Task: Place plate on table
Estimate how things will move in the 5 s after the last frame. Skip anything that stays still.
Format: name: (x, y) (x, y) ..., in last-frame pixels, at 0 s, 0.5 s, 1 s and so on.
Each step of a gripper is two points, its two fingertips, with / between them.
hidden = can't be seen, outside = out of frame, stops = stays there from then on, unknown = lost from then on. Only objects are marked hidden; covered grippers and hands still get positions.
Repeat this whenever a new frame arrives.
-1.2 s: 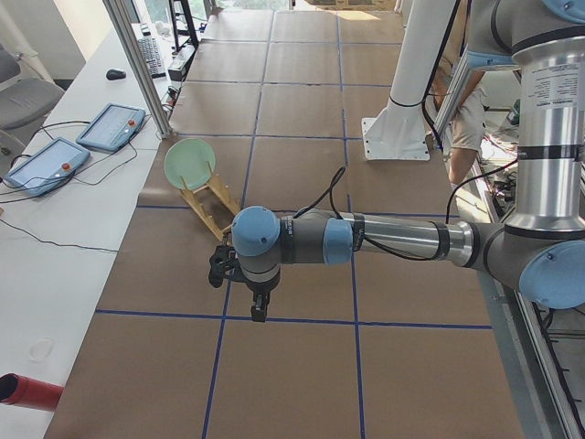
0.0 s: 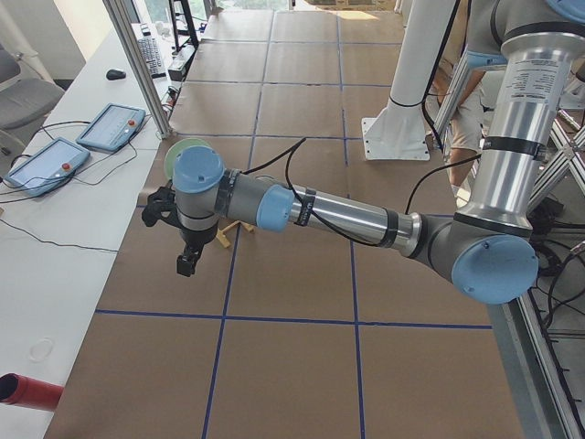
light green plate: (189, 164) (189, 164) (189, 164) (189, 164) (189, 164) (189, 161) (189, 157) (194, 151) (215, 141) (235, 132) (260, 140)
black robot gripper: (185, 275)/(190, 266) (196, 209)/(200, 203) (193, 179)/(197, 173) (183, 168)/(189, 162) (183, 166)/(188, 160) (182, 162)/(187, 157) (181, 156)/(184, 153) (184, 148)/(187, 145) (204, 132)/(208, 129) (225, 115)/(228, 113) (249, 124)/(252, 121)

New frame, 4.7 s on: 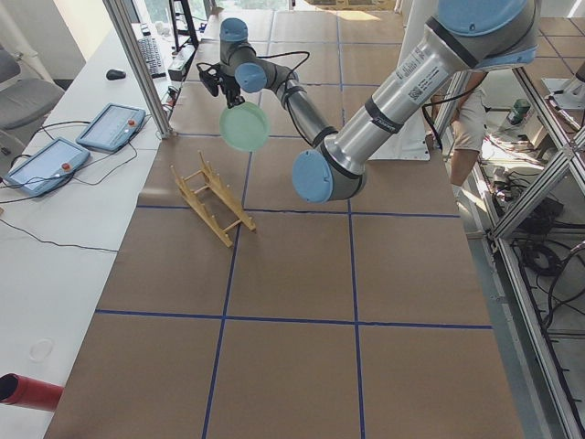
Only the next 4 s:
light green plate: (245, 127) (273, 152) (288, 166) (291, 169) stops
black robot gripper: (234, 108)/(238, 105) (261, 138)/(264, 135) (277, 153)/(280, 150) (263, 163)/(266, 159) (244, 173)/(247, 168) (225, 183)/(228, 177) (235, 237)/(238, 230) (250, 298)/(252, 291) (263, 349)/(264, 341)

